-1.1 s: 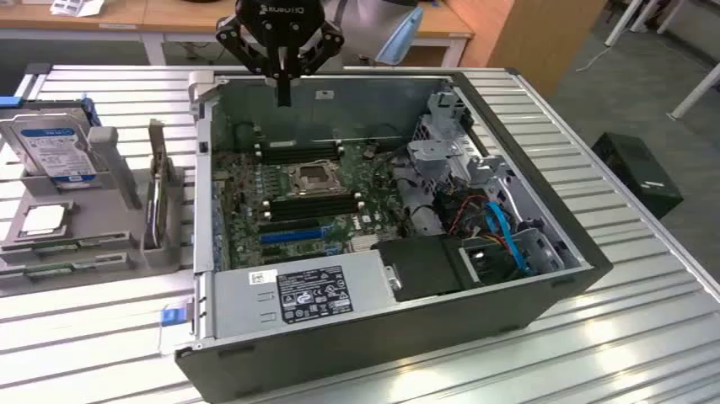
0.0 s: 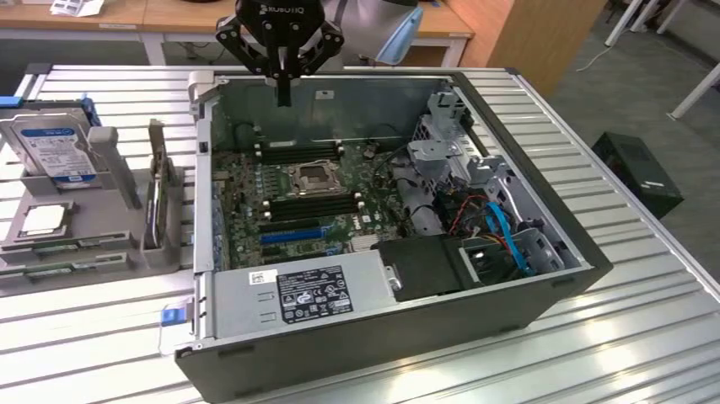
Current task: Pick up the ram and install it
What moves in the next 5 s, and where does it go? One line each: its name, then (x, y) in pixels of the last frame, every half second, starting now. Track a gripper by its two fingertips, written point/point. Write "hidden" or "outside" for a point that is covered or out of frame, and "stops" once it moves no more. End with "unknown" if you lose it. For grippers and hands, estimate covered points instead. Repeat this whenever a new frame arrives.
black robot gripper: (280, 105)/(288, 105) (270, 106)/(278, 106) (260, 106)/(268, 106) (250, 106)/(257, 106) (240, 107)/(247, 107) (223, 107)/(230, 107) (205, 108)/(212, 108) (190, 109)/(198, 109) (175, 109)/(183, 109) (160, 110)/(168, 110) (145, 110)/(153, 110)

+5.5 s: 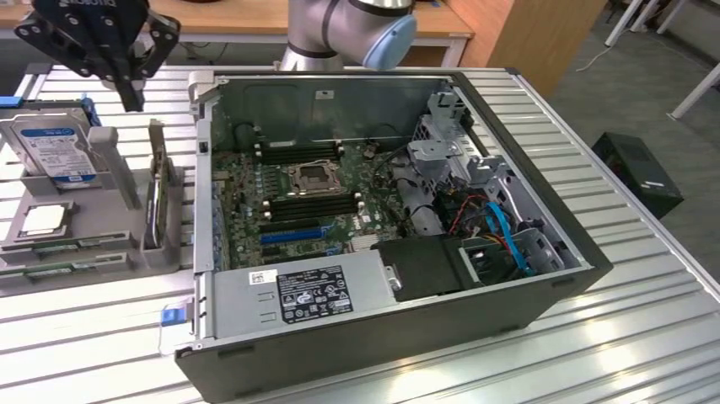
black robot gripper: (130, 111)/(138, 111) (113, 112)/(121, 112) (95, 113)/(103, 113) (77, 113)/(86, 113) (55, 113)/(64, 113) (37, 114)/(46, 114) (19, 115)/(28, 115) (1, 117)/(10, 116) outside outside outside

